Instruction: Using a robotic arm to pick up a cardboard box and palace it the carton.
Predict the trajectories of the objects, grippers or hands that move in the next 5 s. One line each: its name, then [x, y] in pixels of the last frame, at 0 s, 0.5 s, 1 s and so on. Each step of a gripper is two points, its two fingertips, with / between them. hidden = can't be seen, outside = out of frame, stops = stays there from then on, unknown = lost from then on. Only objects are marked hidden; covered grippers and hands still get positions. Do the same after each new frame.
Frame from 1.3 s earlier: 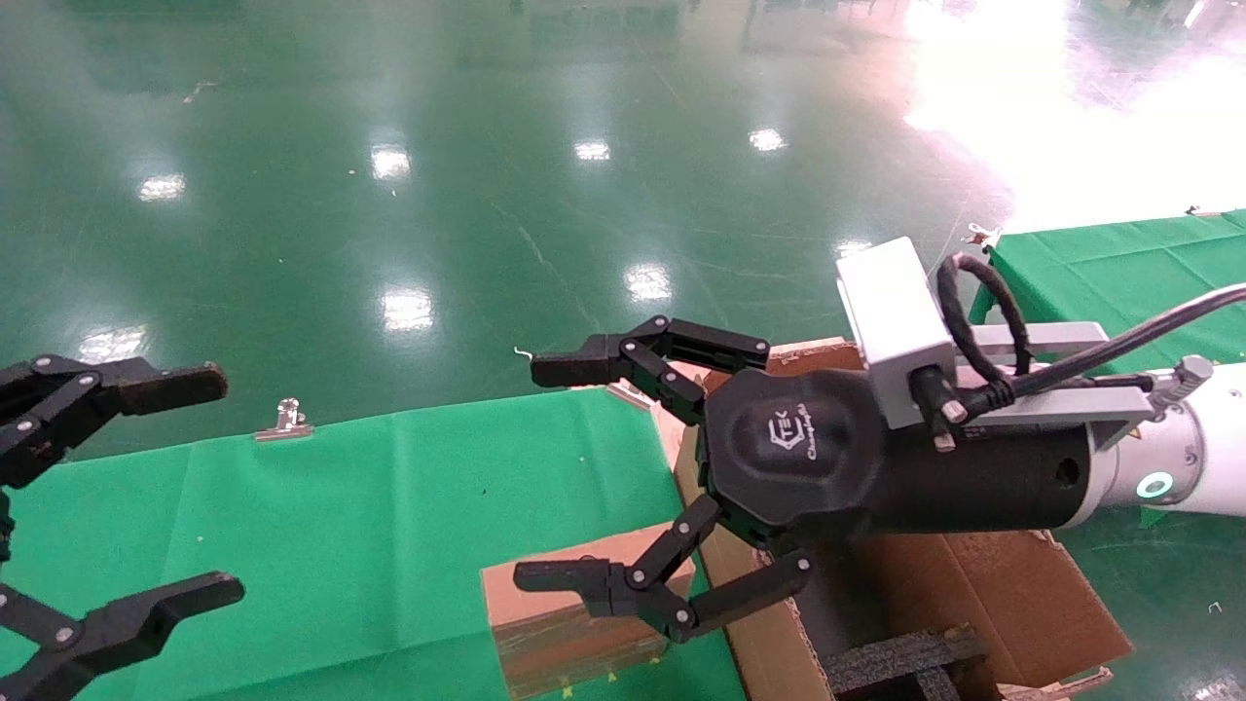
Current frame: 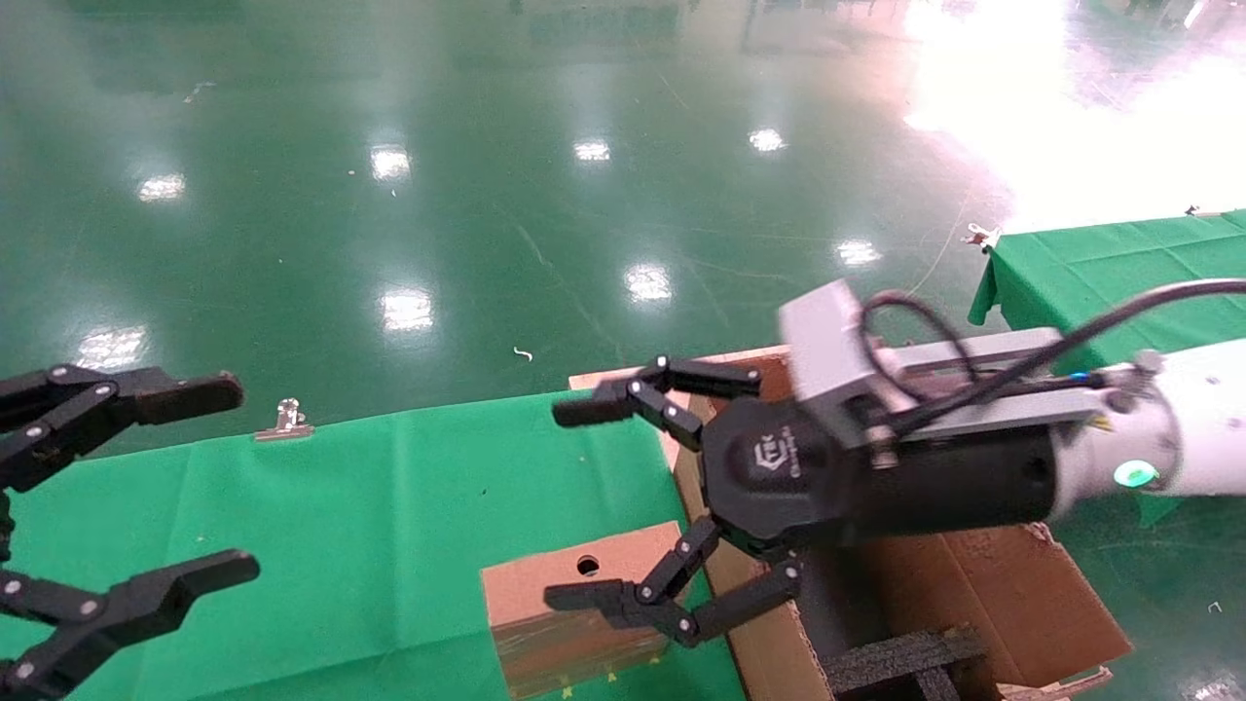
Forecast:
small brown cardboard box: [588, 613] [588, 613] [588, 613] [588, 613] [589, 614] [590, 615] [618, 508] [653, 373] [708, 312] [794, 362] [879, 412]
robot's left gripper: [77, 611]/[69, 431] [105, 564]/[98, 457] [117, 522]/[115, 488] [118, 513]/[117, 496] [114, 537]/[110, 475] [92, 588]/[84, 442] [67, 621]/[60, 426] stops
robot's right gripper: [559, 594]/[561, 454] [598, 623]/[586, 517] [620, 622]/[592, 533] [630, 618]/[595, 536] [625, 616]/[594, 542] [614, 606]/[595, 560] [604, 530]/[595, 505] [636, 323]/[630, 298] [822, 290]/[820, 267] [954, 394]/[954, 372] [949, 406]/[952, 386]

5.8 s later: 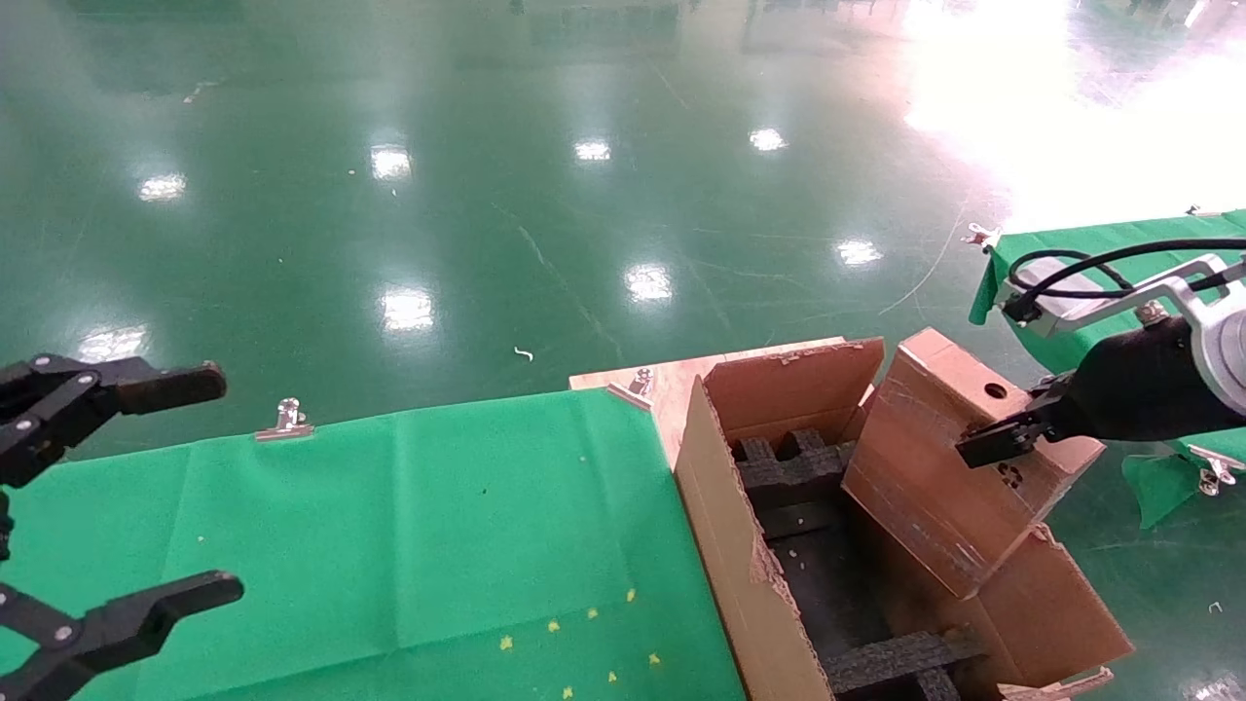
small brown cardboard box: [968, 461] [964, 469] [960, 477] [956, 485] [948, 505] [940, 525] [929, 543] [923, 551] [918, 559] [908, 561] [897, 562]
robot's right gripper: [972, 430]/[985, 421] [964, 431]/[978, 424] [973, 445]/[989, 440] [961, 450]/[976, 446] [952, 477]/[968, 474] [941, 509]/[955, 506] [927, 538]/[941, 535] [919, 558]/[932, 555] [915, 565]/[928, 562] [914, 550]/[938, 544] [885, 483]/[932, 473]

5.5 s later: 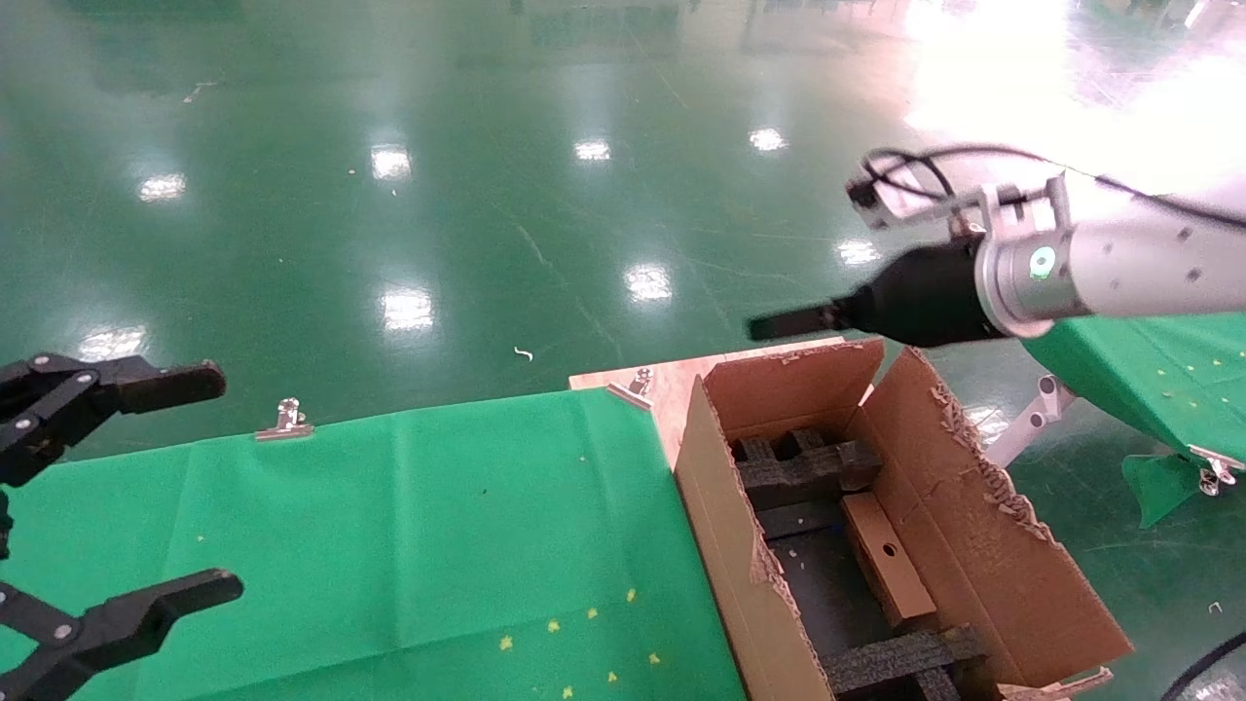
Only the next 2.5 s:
robot's right gripper: [767, 343]/[829, 332] [711, 328]/[775, 318] [636, 390]/[692, 360] [564, 453]/[610, 393] [522, 508]/[550, 403] [532, 550]/[543, 389]

